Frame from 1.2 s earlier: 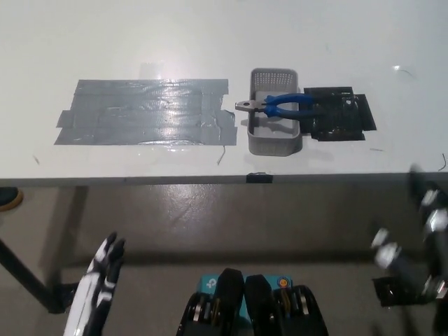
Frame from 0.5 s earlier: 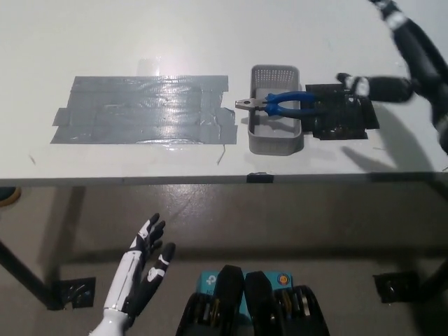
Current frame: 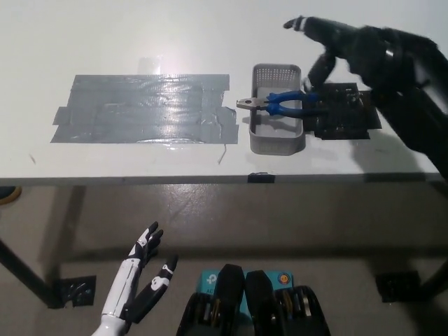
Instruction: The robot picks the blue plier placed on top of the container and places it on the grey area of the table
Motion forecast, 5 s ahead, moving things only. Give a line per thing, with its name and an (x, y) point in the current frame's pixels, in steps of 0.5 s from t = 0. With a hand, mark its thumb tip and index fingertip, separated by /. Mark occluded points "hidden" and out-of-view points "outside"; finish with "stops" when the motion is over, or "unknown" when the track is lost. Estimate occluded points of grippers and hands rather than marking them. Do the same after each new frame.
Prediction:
blue-handled pliers: (283, 105) (283, 105) (283, 105) (283, 105) (283, 105) (282, 104) (282, 101) (285, 92) (279, 57) (258, 36) (200, 86)
left robot hand: (176, 256)/(156, 223) (180, 256)/(159, 221) (178, 253)/(159, 219) (180, 249)/(160, 214) (180, 242)/(161, 208) (179, 235)/(161, 203) (177, 228)/(160, 196) (176, 223)/(159, 191) (169, 220)/(159, 191) (166, 221)/(161, 193) (182, 233)/(171, 202)
right robot hand: (307, 90)/(284, 27) (280, 106)/(261, 53) (278, 123)/(260, 66) (288, 128)/(269, 72) (286, 136)/(267, 86) (278, 132)/(267, 86) (274, 126)/(270, 86) (276, 116)/(275, 77) (268, 81)/(267, 41) (248, 61)/(245, 21) (191, 108)/(186, 74)

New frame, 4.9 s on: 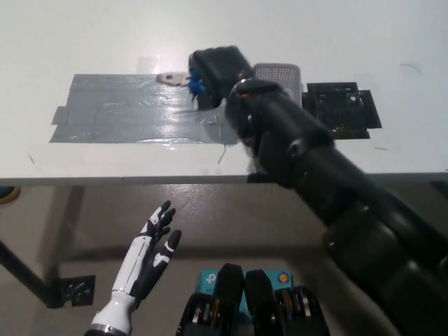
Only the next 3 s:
blue-handled pliers: (204, 83) (183, 97) (194, 135) stops
left robot hand: (178, 231)/(169, 201) (194, 239)/(180, 206) (201, 235)/(184, 200) (198, 215)/(183, 181) (184, 197)/(180, 169) (174, 200)/(170, 174) (144, 241)/(140, 216)
right robot hand: (195, 105)/(191, 71) (174, 119)/(167, 83) (184, 91)/(187, 38) (193, 15)/(232, 0) (251, 67)/(303, 29) (323, 257)/(363, 171) (305, 314)/(345, 233)

